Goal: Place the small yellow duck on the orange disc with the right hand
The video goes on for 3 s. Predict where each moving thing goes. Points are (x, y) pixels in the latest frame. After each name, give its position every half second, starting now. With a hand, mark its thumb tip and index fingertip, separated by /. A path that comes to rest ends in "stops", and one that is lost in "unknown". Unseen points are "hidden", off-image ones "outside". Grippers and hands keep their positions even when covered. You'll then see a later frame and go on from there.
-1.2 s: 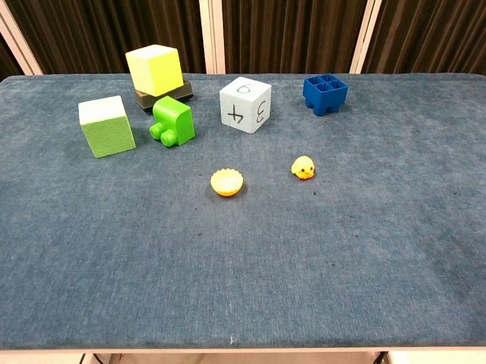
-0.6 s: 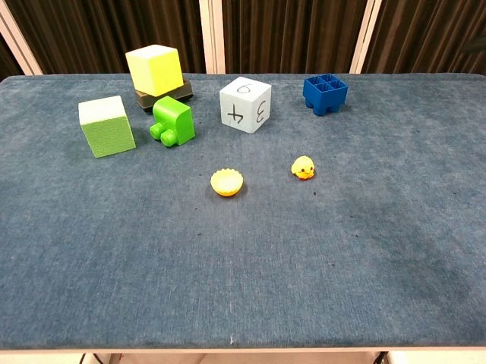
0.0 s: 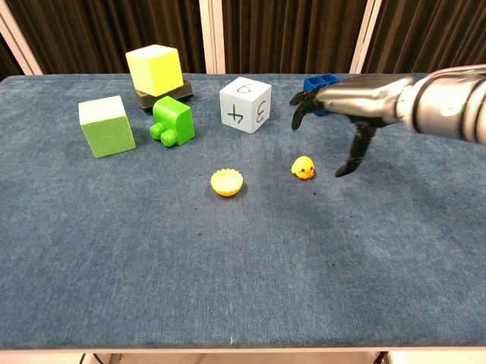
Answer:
small yellow duck: (303, 168) (302, 167) (280, 159) (243, 157) (229, 172) (226, 178) (226, 178)
five-fingered robot hand: (336, 174)/(294, 128) (314, 178)/(293, 152) (287, 168)/(277, 150) (251, 167)/(240, 147) (237, 177)/(216, 149) (287, 141)/(247, 84) (364, 88)/(322, 9)

